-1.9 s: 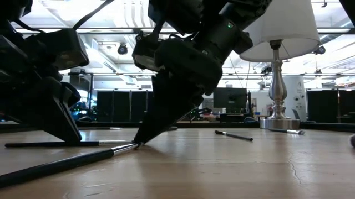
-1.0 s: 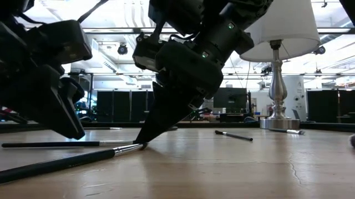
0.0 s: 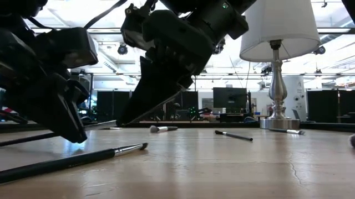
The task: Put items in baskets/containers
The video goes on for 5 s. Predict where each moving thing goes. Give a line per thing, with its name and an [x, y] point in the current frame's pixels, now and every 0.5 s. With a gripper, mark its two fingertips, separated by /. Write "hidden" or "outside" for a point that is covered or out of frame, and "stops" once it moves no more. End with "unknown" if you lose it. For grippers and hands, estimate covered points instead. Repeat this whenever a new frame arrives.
thin black makeup brush with long silver ferrule: [60, 134] [90, 96] [117, 61] [133, 41] [138, 36] [145, 40] hidden hidden hidden hidden hidden
robot's left gripper: [83, 137]/[80, 137] [99, 124]/[98, 124] [140, 51]/[139, 50] [151, 34]/[150, 33] [152, 32]/[151, 31] [152, 40]/[150, 33] [142, 36]/[138, 29] [141, 39]/[137, 32] [141, 41]/[137, 34] [140, 43]/[137, 37] [140, 46]/[136, 40]
robot's right gripper: [123, 117]/[123, 117] [150, 68]/[150, 68] [170, 25]/[170, 28] outside/[164, 7] outside outside outside outside outside outside outside

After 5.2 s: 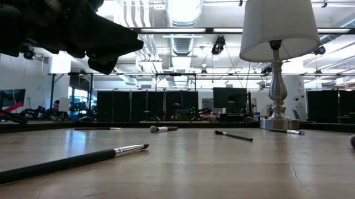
robot's left gripper: [140, 46]/[136, 40] [140, 46]/[136, 40] [140, 46]/[136, 40] [140, 47]/[137, 41] [133, 67]/[133, 67] [130, 78]/[130, 78] [128, 84]/[128, 84] [127, 85]/[127, 85] [127, 86]/[127, 86] stops
robot's right gripper: outside outside outside outside [333, 11]/[333, 12] [248, 47]/[248, 47] [221, 74]/[221, 75] [220, 112]/[227, 114] [219, 126]/[225, 128] [219, 127]/[225, 129] [211, 136]/[217, 136]

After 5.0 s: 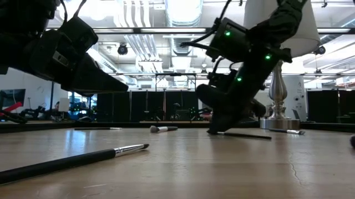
small black makeup brush: [239, 135] [233, 135] [230, 135] [230, 135] [214, 135] [195, 135] [195, 135] [195, 135] [190, 131] [178, 121] [163, 83]
robot's left gripper: [126, 88]/[126, 88] [126, 88]/[126, 88] [126, 88]/[126, 88] [126, 88]/[126, 88] [129, 88]/[129, 88] [130, 76]/[130, 76] [132, 77]/[131, 73] [131, 79]/[130, 75] [131, 82]/[131, 78] [128, 82]/[128, 77] [130, 54]/[130, 47]
robot's right gripper: [211, 136]/[217, 136] [205, 126]/[205, 126] [204, 116]/[205, 116] [214, 134]/[219, 134] [209, 133]/[209, 133] [171, 100]/[171, 100] [211, 123]/[213, 123] [227, 137]/[229, 137] [224, 144]/[225, 144] [201, 134]/[201, 134] [173, 86]/[173, 86]

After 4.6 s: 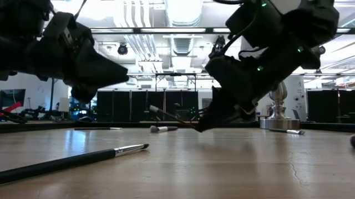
small black makeup brush: [176, 119] [160, 74] [144, 28] [134, 1] hidden [136, 1] hidden hidden [137, 18] stops
robot's left gripper: [127, 78]/[127, 73] [129, 46]/[128, 39] [126, 10]/[122, 1] outside outside outside outside outside [140, 26]/[140, 25] stops
robot's right gripper: [197, 129]/[197, 129] [167, 69]/[167, 69] [148, 26]/[148, 26] [142, 10]/[142, 10] [141, 9]/[141, 9] [141, 8]/[141, 8] [140, 11]/[140, 11] [135, 6]/[135, 7] [154, 14]/[157, 20] outside/[155, 0] outside/[153, 2]

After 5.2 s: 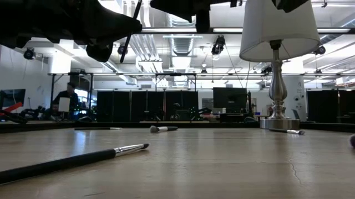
robot's left gripper: [138, 27]/[138, 26] [138, 28]/[138, 27] [138, 29]/[138, 26] [135, 34]/[133, 30] [135, 37]/[133, 33] [134, 39]/[133, 35] [134, 40]/[132, 36] [132, 45]/[130, 41] [122, 48]/[119, 44] [113, 80]/[111, 77] [124, 105]/[125, 101]
robot's right gripper: outside/[151, 3] outside outside outside outside outside outside outside outside outside outside

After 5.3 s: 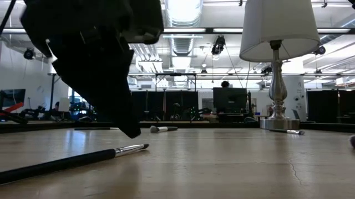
thick black makeup brush with silver ferrule: [68, 163] [60, 160] [54, 145] [51, 124] [67, 82] [112, 9] [120, 6] [120, 4] [130, 6] hidden hidden
robot's left gripper: [133, 125]/[135, 128] [133, 143]/[136, 147] [114, 157]/[114, 158] [114, 128]/[114, 128] [130, 38]/[130, 38] outside outside outside outside outside outside
robot's right gripper: outside outside outside outside [330, 16]/[330, 17] outside outside outside outside outside outside

